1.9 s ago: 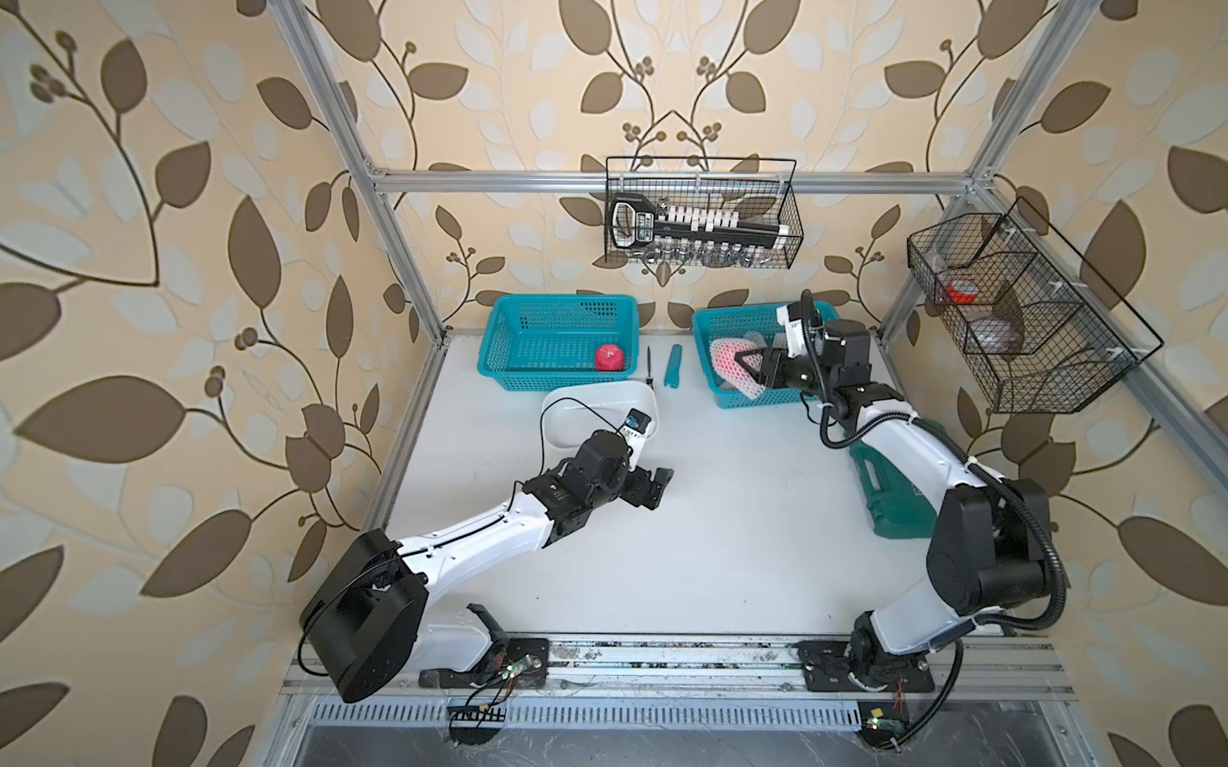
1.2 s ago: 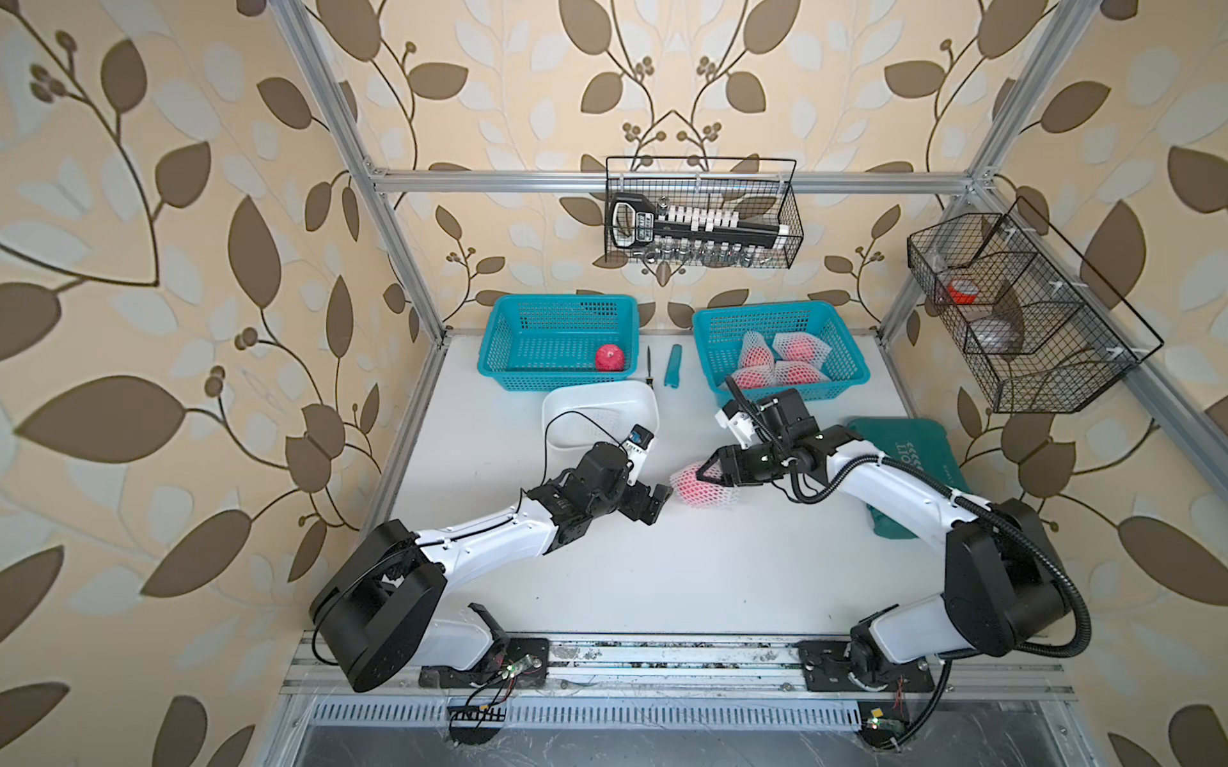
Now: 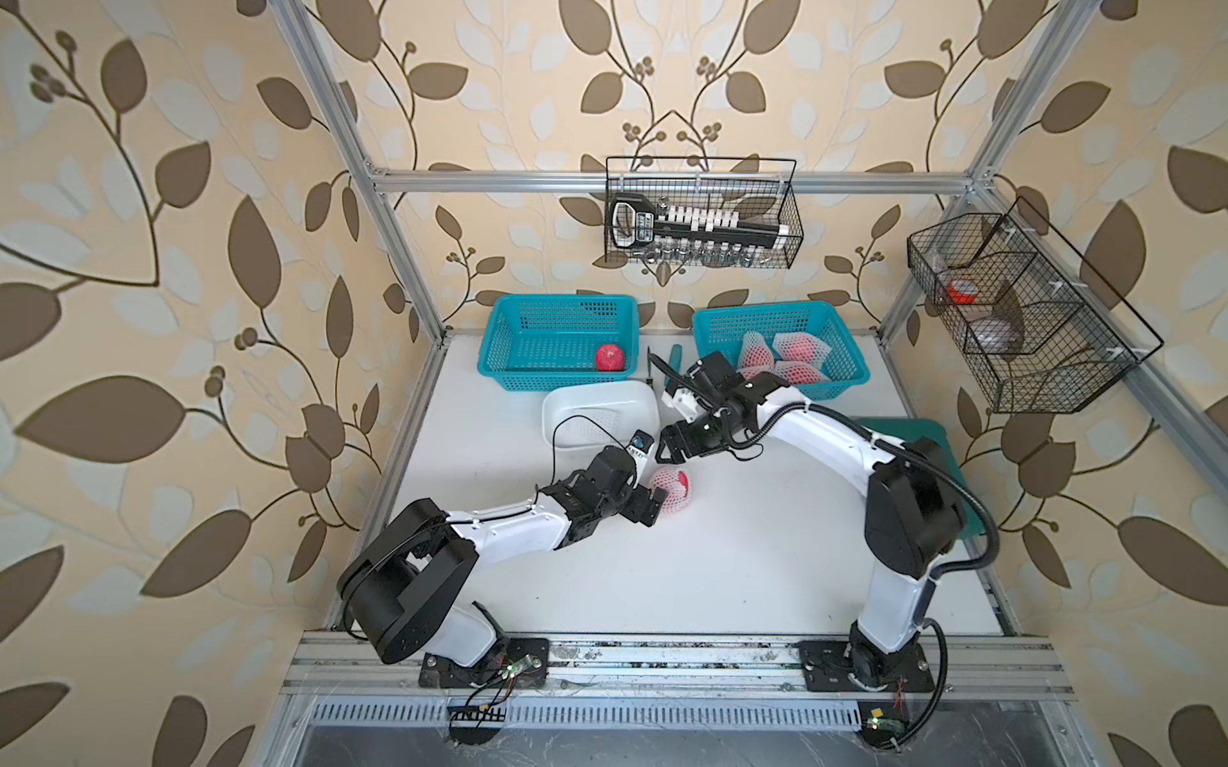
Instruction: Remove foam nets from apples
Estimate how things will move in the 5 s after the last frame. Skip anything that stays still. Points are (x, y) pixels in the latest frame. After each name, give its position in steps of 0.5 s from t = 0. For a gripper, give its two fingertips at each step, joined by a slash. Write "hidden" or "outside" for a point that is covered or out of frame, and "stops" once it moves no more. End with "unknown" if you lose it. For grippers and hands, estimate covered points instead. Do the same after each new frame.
white foam net: (670, 487) (672, 489) (672, 491) (668, 491) (665, 480) (667, 475) (662, 461) (643, 430) (624, 398) (614, 394) (611, 408)
robot's left gripper: (624, 471)/(664, 494) (621, 463)/(662, 486) (608, 460)/(651, 483) (605, 468)/(648, 490) (602, 468)/(646, 490) (596, 466)/(640, 487) (597, 466)/(641, 487) (597, 466)/(641, 487) (555, 420)/(605, 428) (525, 399)/(556, 393) (565, 384)/(591, 384)
robot's right gripper: (658, 459)/(688, 451) (675, 484)/(704, 471) (668, 497)/(699, 481) (669, 495)/(695, 484) (671, 473)/(673, 472) (682, 462)/(684, 461) (681, 460)/(682, 460) (679, 458)/(681, 457) (655, 385)/(656, 385) (608, 389)/(609, 389) (608, 399)/(610, 399)

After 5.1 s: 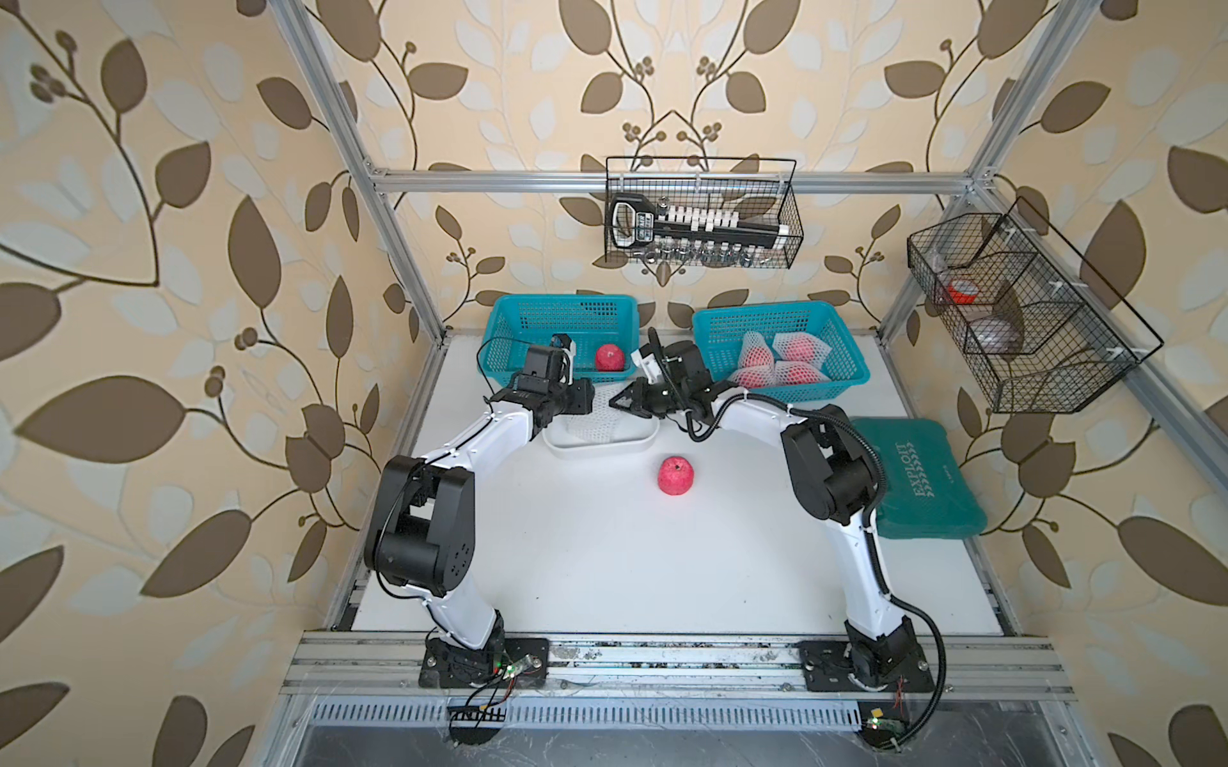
robot's left gripper: (568, 392)/(595, 392) (586, 408)/(610, 411) (589, 409)/(614, 412) (608, 408)/(630, 413) (606, 412)/(628, 417) (602, 419)/(626, 424) (599, 415)/(629, 422) (597, 397)/(634, 406) (645, 419)/(685, 438) (661, 453)/(698, 477) (661, 467)/(692, 488)
robot's right gripper: (611, 402)/(614, 403) (611, 401)/(635, 408) (626, 357)/(655, 363) (658, 398)/(690, 397) (683, 412)/(716, 410) (690, 409)/(725, 406) (701, 410)/(738, 406) (713, 409)/(753, 406) (727, 461)/(765, 452) (712, 470)/(744, 444) (714, 469)/(748, 443)

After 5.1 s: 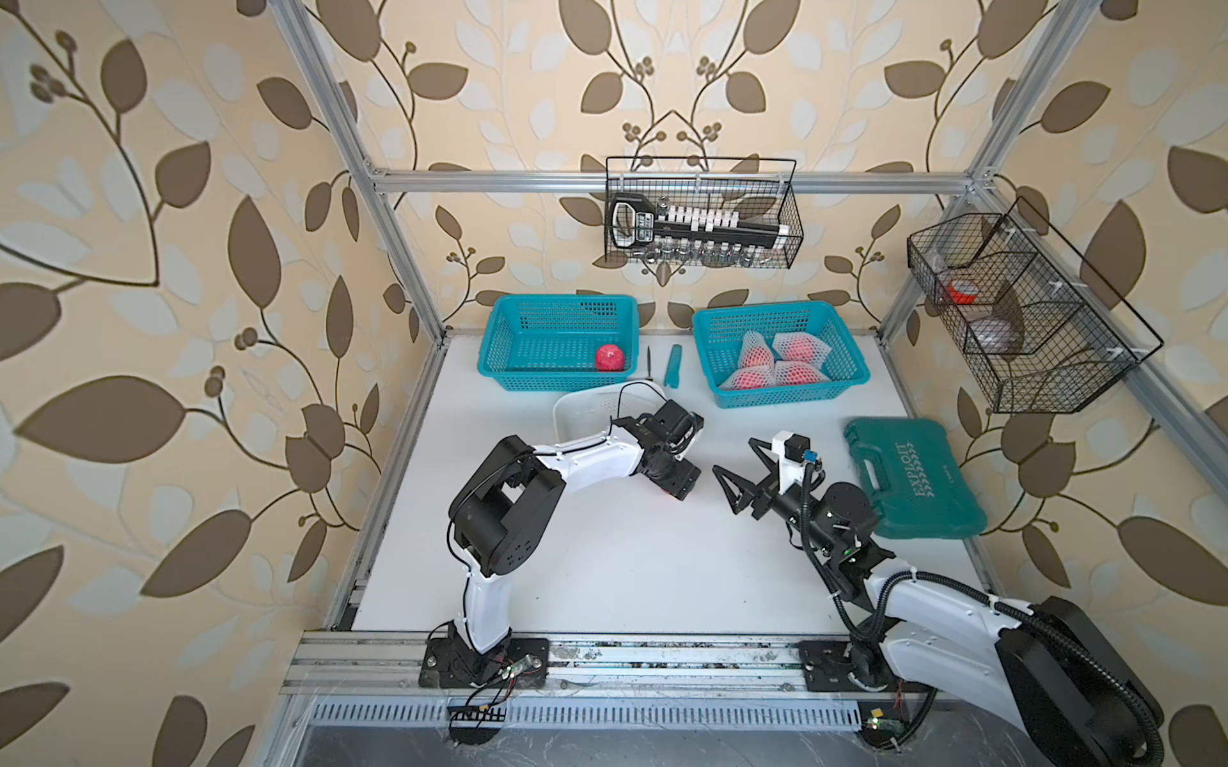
red apple: (675, 476) (673, 476) (666, 431) hidden hidden hidden (609, 345) stops
robot's left gripper: (662, 469)/(691, 488) (661, 470)/(686, 487) (652, 429)/(679, 444) (597, 344)/(626, 352) (577, 349)/(603, 354) (585, 348)/(610, 353) (592, 336)/(616, 341) (595, 340)/(619, 345) (602, 344)/(627, 349) (599, 353)/(625, 358) (593, 351)/(629, 358)

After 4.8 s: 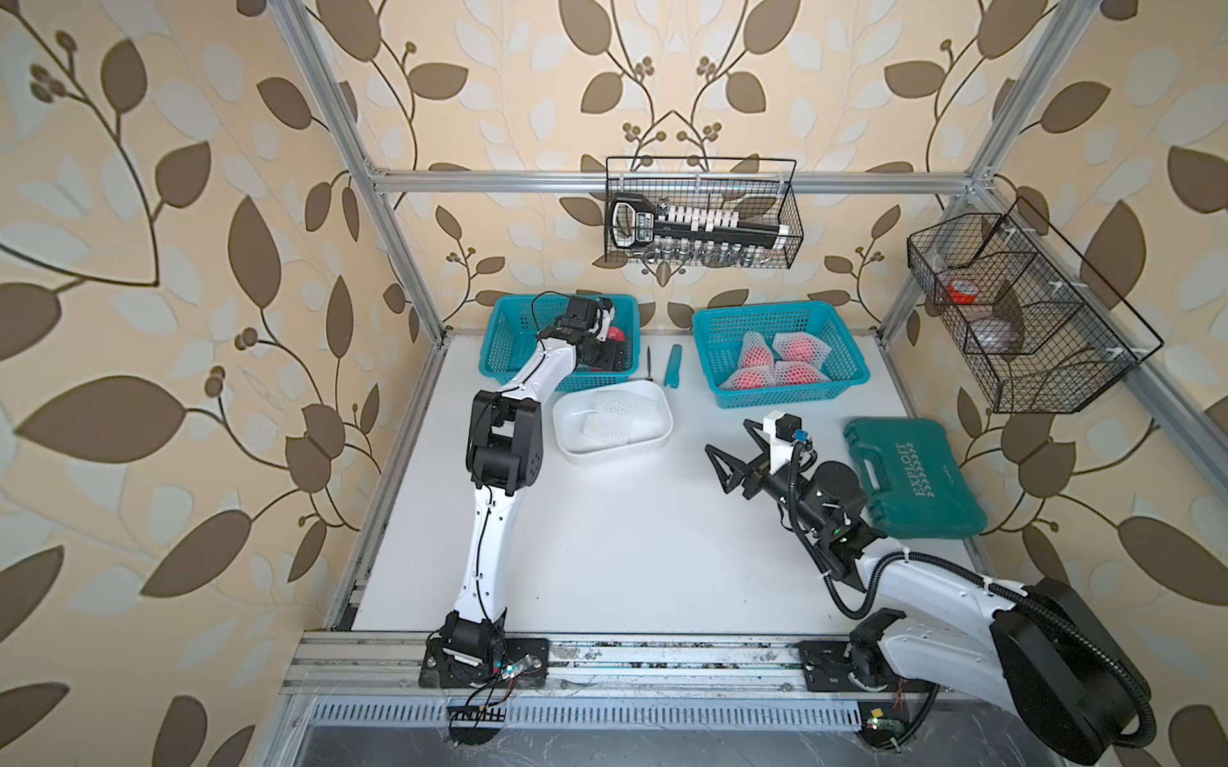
robot's left gripper: (594, 351)/(627, 358) (593, 341)/(631, 349) (588, 342)/(631, 348) (654, 414)/(695, 434) (645, 427)/(686, 447) stops
robot's right gripper: (707, 448)/(743, 424) (726, 407)/(768, 398) (782, 345)/(821, 359) (755, 342)/(790, 353) (750, 335)/(782, 345) (747, 337)/(778, 346) (744, 336)/(774, 344) (737, 344)/(769, 348) stops

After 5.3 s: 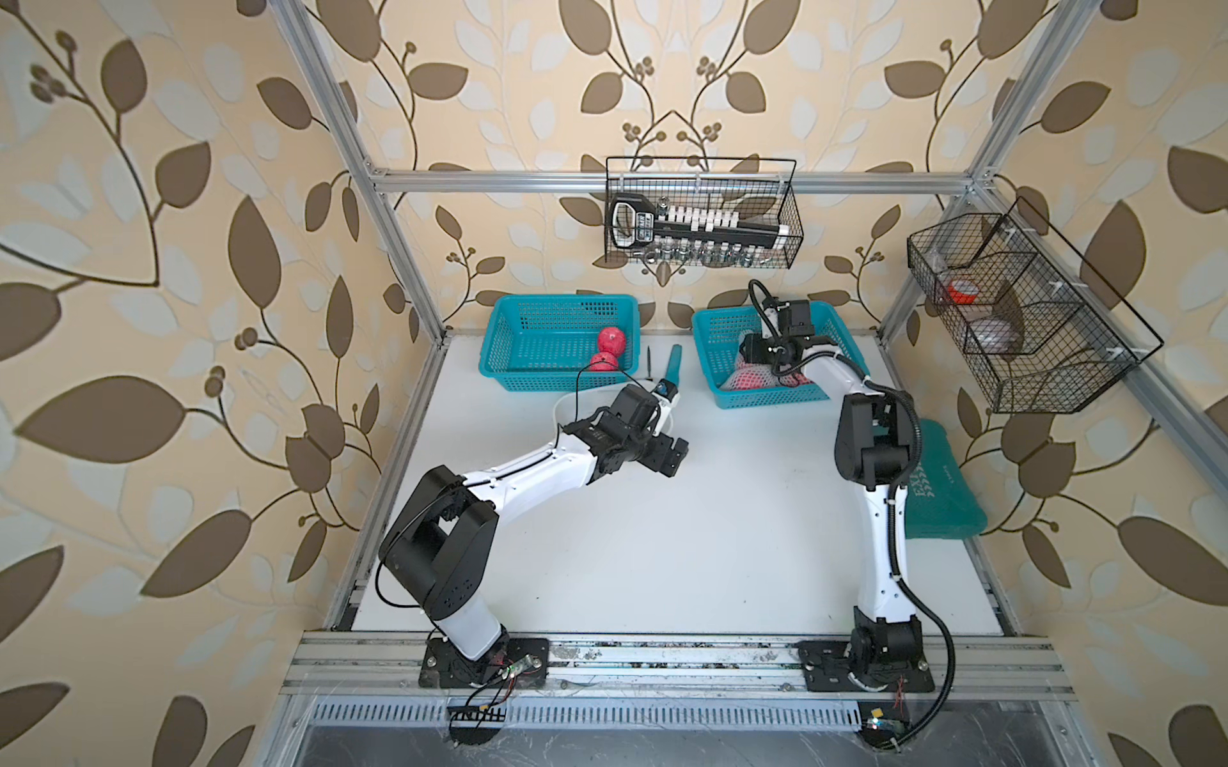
red apple: (756, 359) (756, 359) (756, 359) (756, 359) (756, 359) (761, 352) (773, 342) (786, 352) (737, 419) (708, 458) (688, 485)
white foam net: (756, 355) (756, 355) (756, 355) (756, 355) (756, 355) (761, 348) (773, 336) (786, 345) (736, 410) (706, 451) (686, 482)
robot's left gripper: (645, 430)/(685, 452) (644, 429)/(684, 451) (643, 428)/(683, 450) (643, 430)/(683, 452) (643, 430)/(683, 453) (641, 428)/(682, 450) (643, 424)/(683, 446) (644, 420)/(685, 443) (649, 440)/(687, 468) (629, 455)/(668, 480) (602, 444)/(643, 457)
robot's right gripper: (742, 347)/(762, 348) (751, 337)/(770, 339) (749, 334)/(775, 339) (732, 349)/(765, 351) (737, 354)/(761, 354) (743, 352)/(764, 354) (762, 320)/(782, 324) (774, 335)/(793, 340) (726, 398)/(744, 398) (682, 484)/(699, 473) (669, 498)/(698, 478)

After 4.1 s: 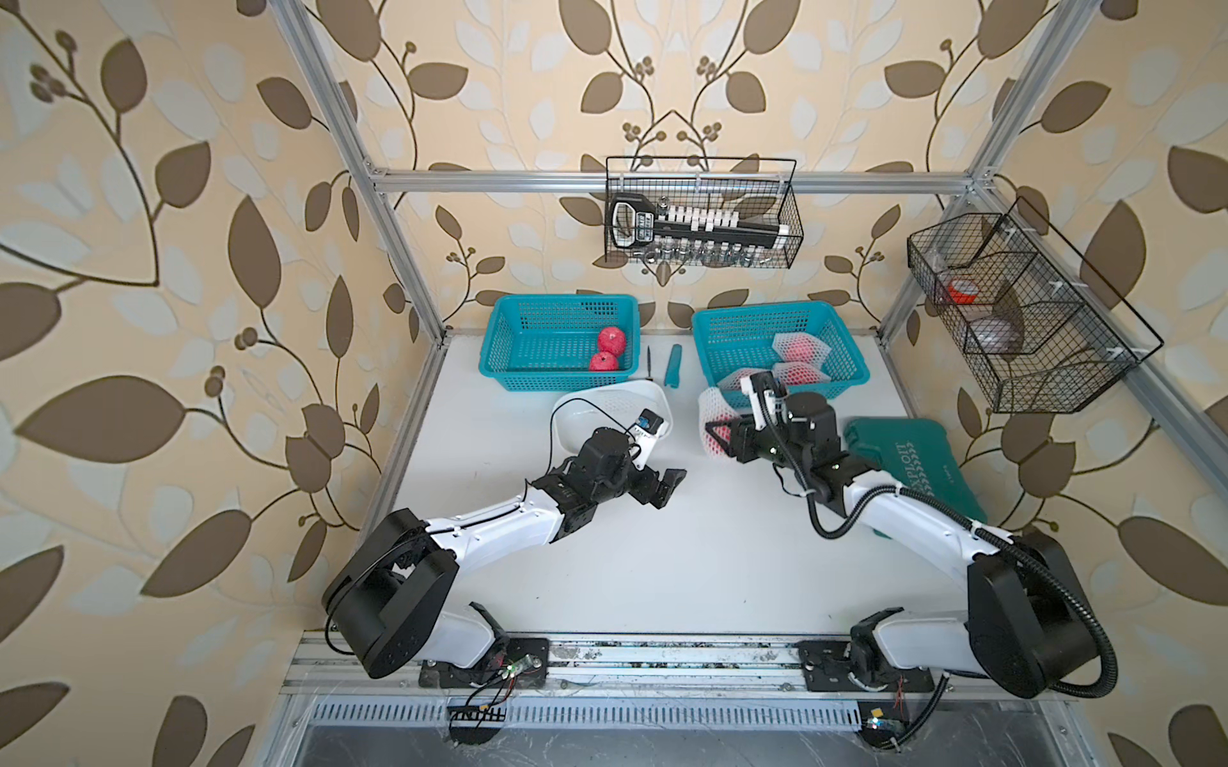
red apple: (723, 435) (704, 463) (684, 491) (685, 495) (685, 495) (685, 495) (684, 496) (680, 498) stops
white foam net: (721, 426) (702, 457) (682, 489) (683, 493) (683, 493) (683, 493) (682, 493) (677, 491) (674, 492) (669, 453) (649, 414)
robot's left gripper: (646, 446)/(683, 473) (623, 452)/(663, 474) (601, 444)/(642, 457) (602, 450)/(642, 463) (594, 453)/(635, 466) (582, 456)/(625, 468) (577, 456)/(621, 468) (574, 455)/(618, 467) (578, 443)/(623, 456) (579, 435)/(624, 448) (566, 391)/(613, 399)
robot's right gripper: (709, 426)/(726, 421) (676, 491)/(693, 479) (671, 499)/(703, 478) (662, 446)/(689, 433) (652, 474)/(684, 454) (650, 481)/(673, 465) (651, 476)/(656, 472) (646, 471)/(647, 470) (649, 468)/(650, 467) (655, 441)/(656, 439) (644, 369)/(645, 368)

